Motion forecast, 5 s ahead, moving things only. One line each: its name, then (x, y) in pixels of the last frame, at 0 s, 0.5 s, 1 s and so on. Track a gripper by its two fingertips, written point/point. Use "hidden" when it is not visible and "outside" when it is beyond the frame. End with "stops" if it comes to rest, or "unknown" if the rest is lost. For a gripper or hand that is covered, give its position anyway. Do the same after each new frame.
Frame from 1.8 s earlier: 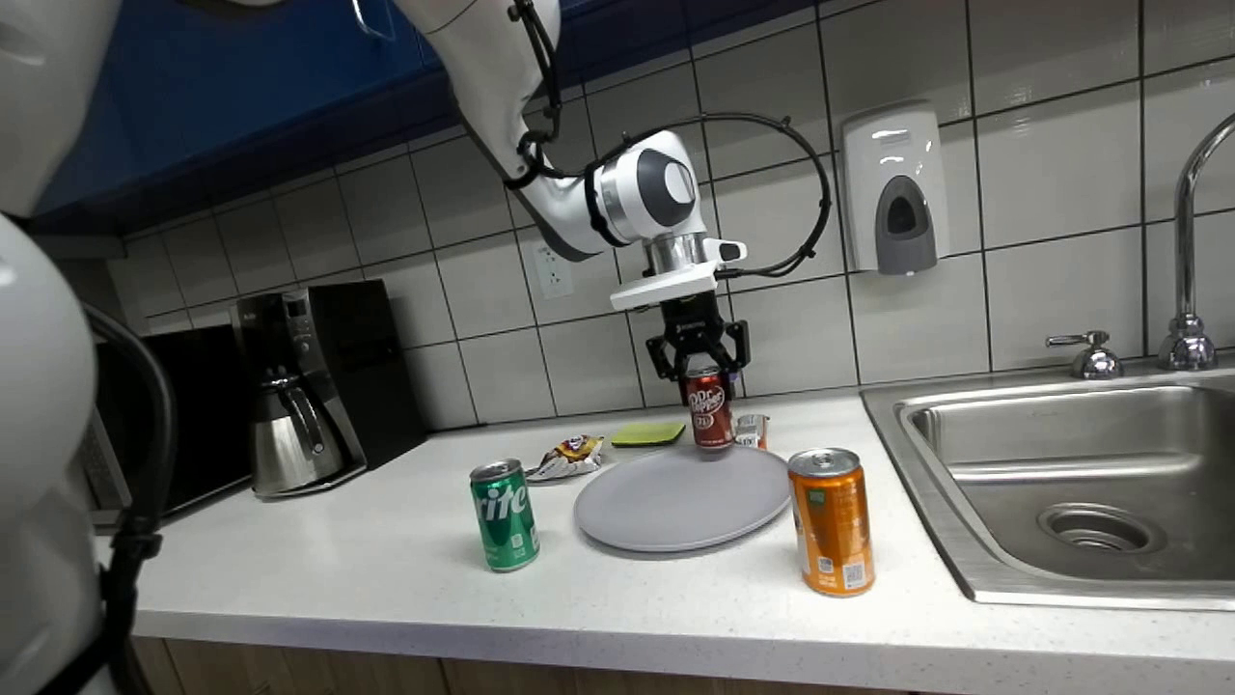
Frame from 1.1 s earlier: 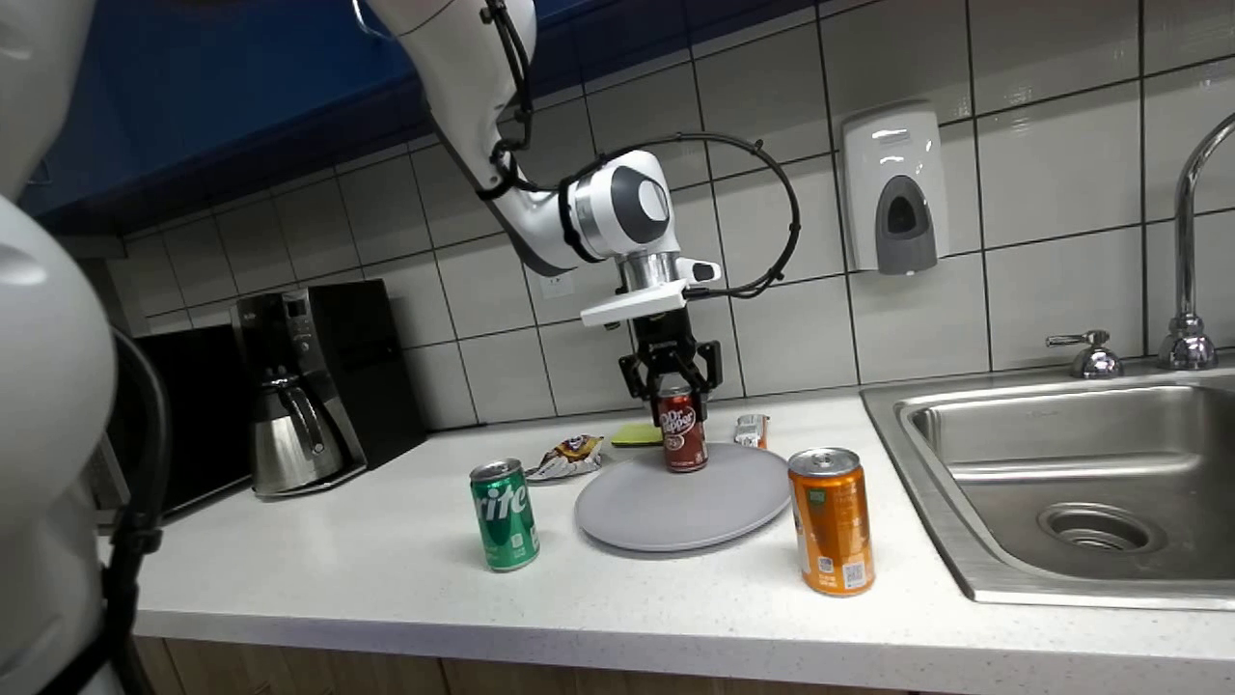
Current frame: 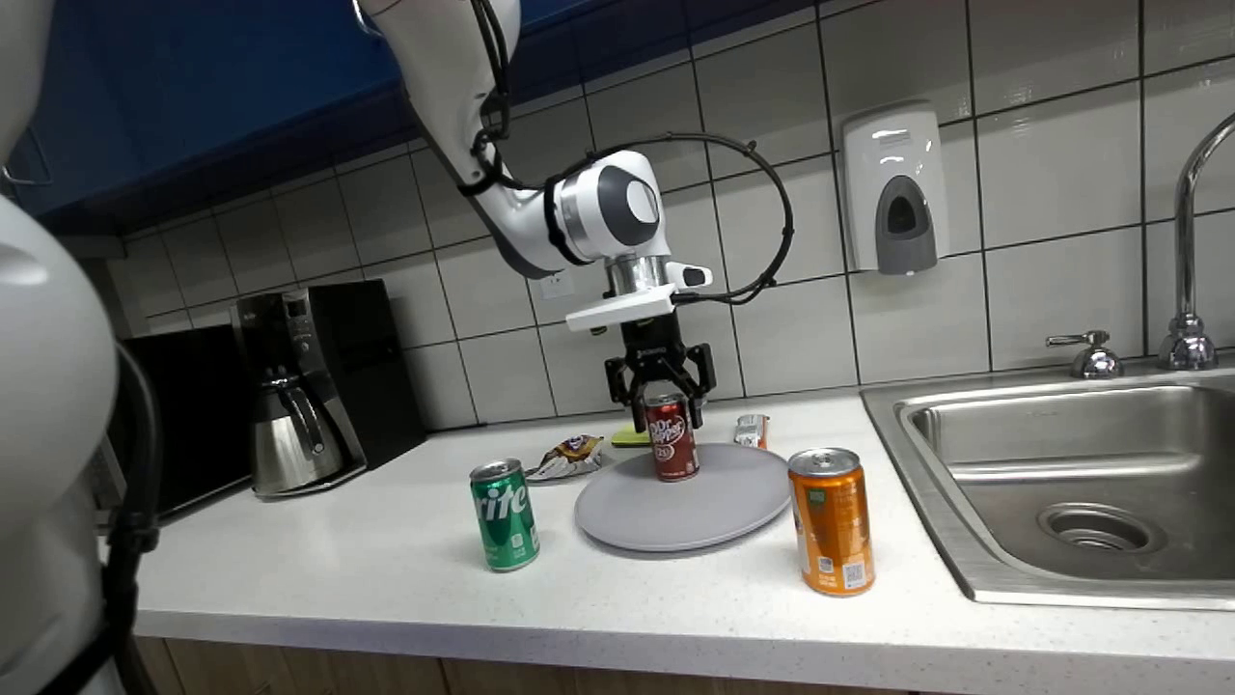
gripper: (696, 427)/(644, 432) (696, 416)/(635, 422) (682, 407)/(618, 413) (672, 414)/(606, 418) (677, 420)/(608, 420) (672, 425)/(604, 421) (681, 446)/(615, 435) (688, 465)/(626, 447) (702, 472)/(647, 449) (731, 492)/(677, 462) (772, 520)/(712, 484)

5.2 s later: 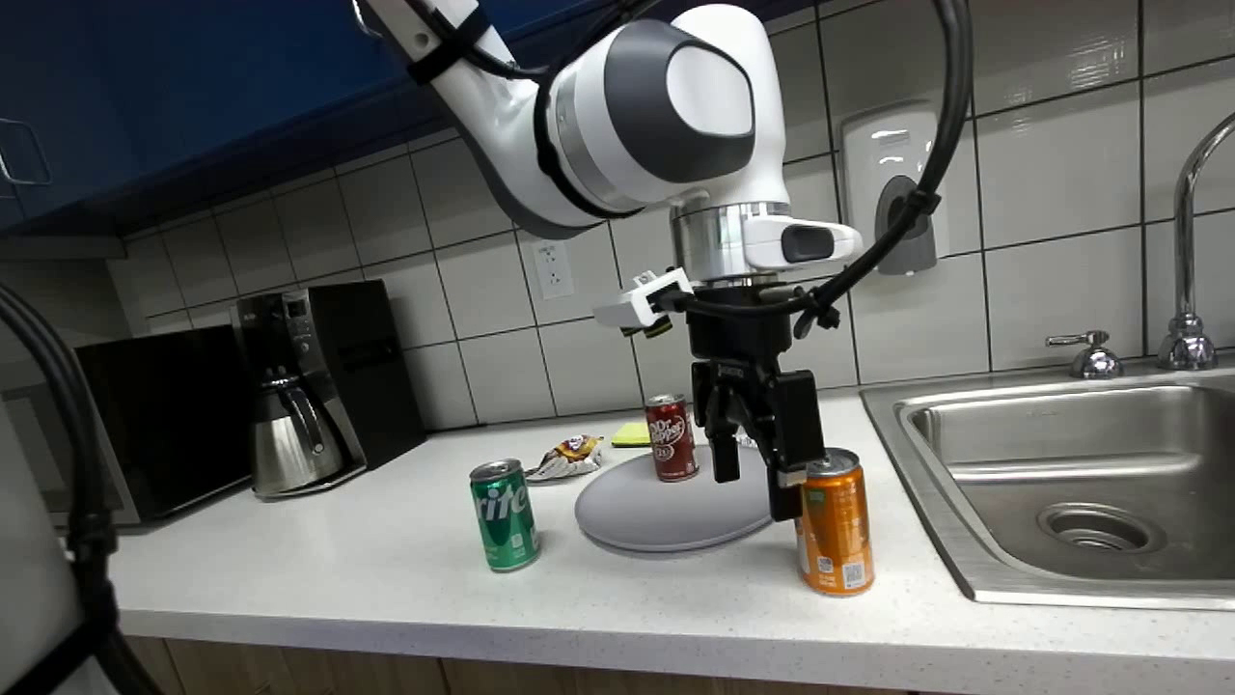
orange soda can: (832, 521) (832, 521) (834, 521) (837, 521) (838, 516) (826, 479) (803, 458) (776, 442) (753, 432) (732, 443) (726, 450)
gripper: (789, 518)/(728, 485) (828, 513)/(762, 483) (850, 521)/(781, 491) (846, 530)/(798, 507) (849, 523)/(802, 502) (843, 483)/(795, 467) (807, 445)/(763, 436) (785, 427)/(742, 423) (766, 430)/(725, 428) (742, 439)/(703, 436) (740, 447)/(697, 443)

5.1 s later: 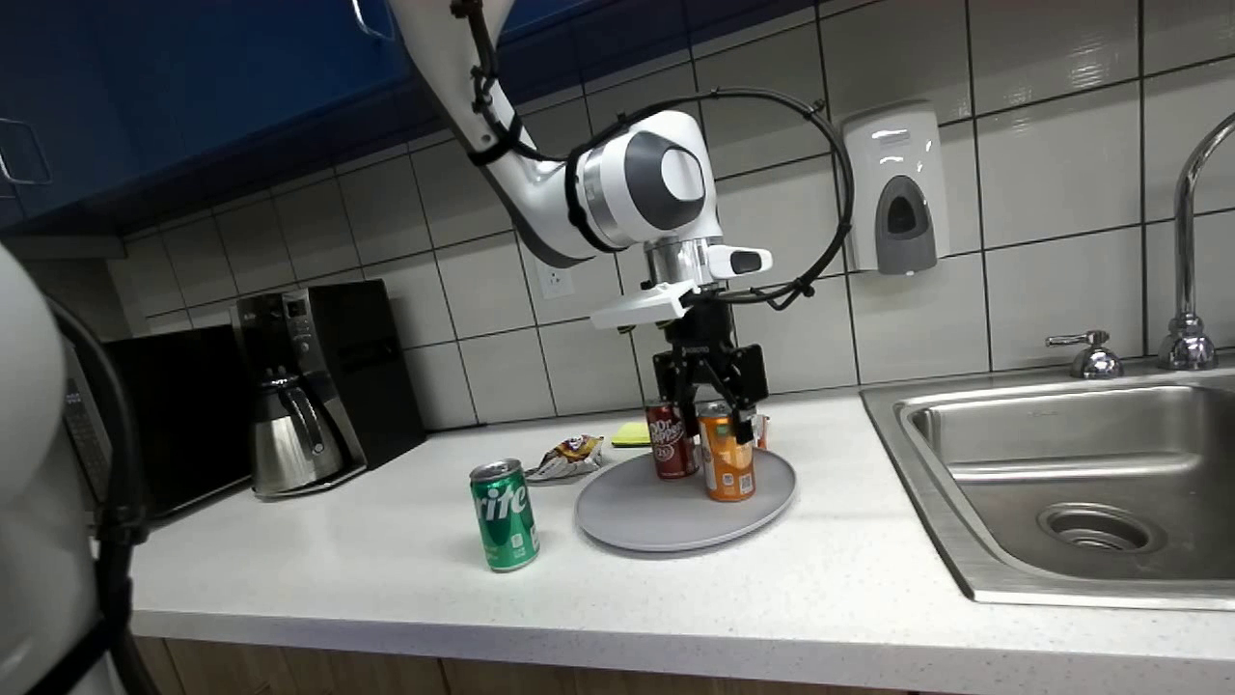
gripper: (745, 442)/(693, 438) (740, 414)/(681, 412) (697, 404)/(639, 403) (651, 408)/(592, 410) (619, 418)/(558, 426) (588, 432)/(526, 442) (564, 448)/(500, 459) (550, 469)/(484, 481) (542, 482)/(474, 495) (539, 484)/(469, 497) (535, 488)/(464, 501)

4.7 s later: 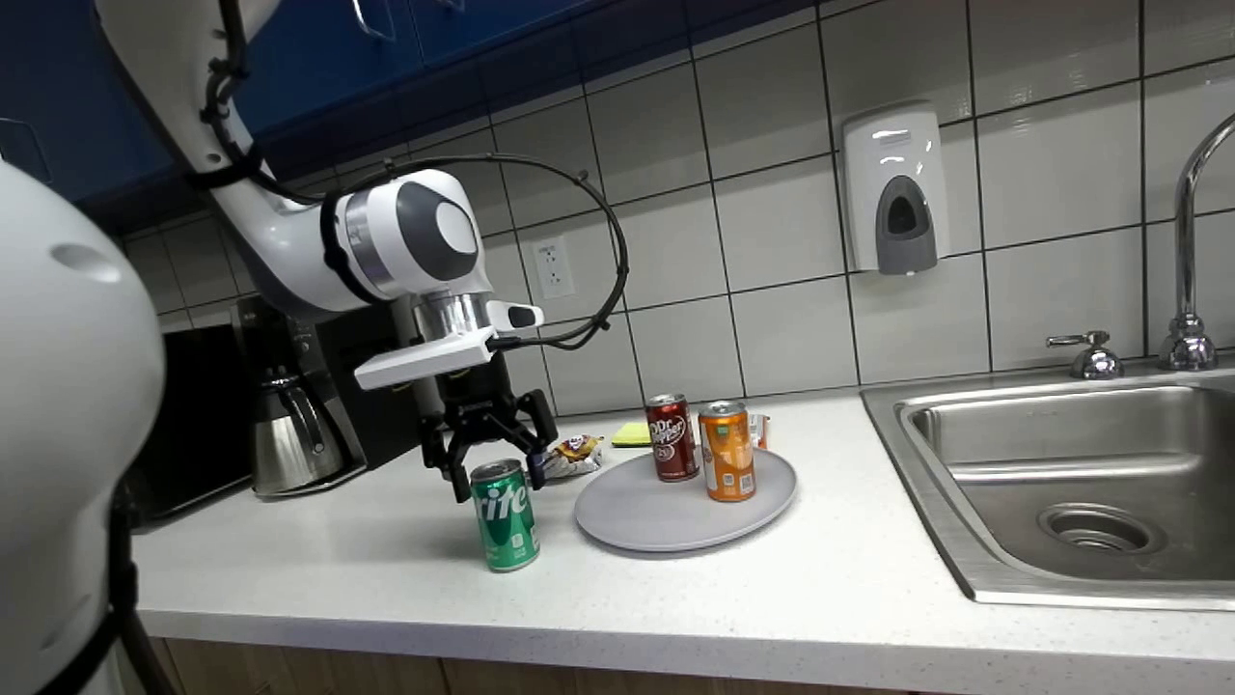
green Sprite can: (504, 515) (503, 515) (502, 515) (503, 508) (521, 477) (547, 459) (583, 454) (616, 451) (623, 459) (627, 466) (629, 471)
gripper: (537, 485)/(466, 498) (534, 490)/(462, 504) (525, 501)/(476, 509) (525, 492)/(477, 501) (533, 464)/(485, 473) (576, 435)/(529, 444) (617, 430)/(569, 438) (640, 439)/(592, 447) (647, 447)/(599, 455) (651, 450)/(603, 458) (663, 430)/(594, 441)

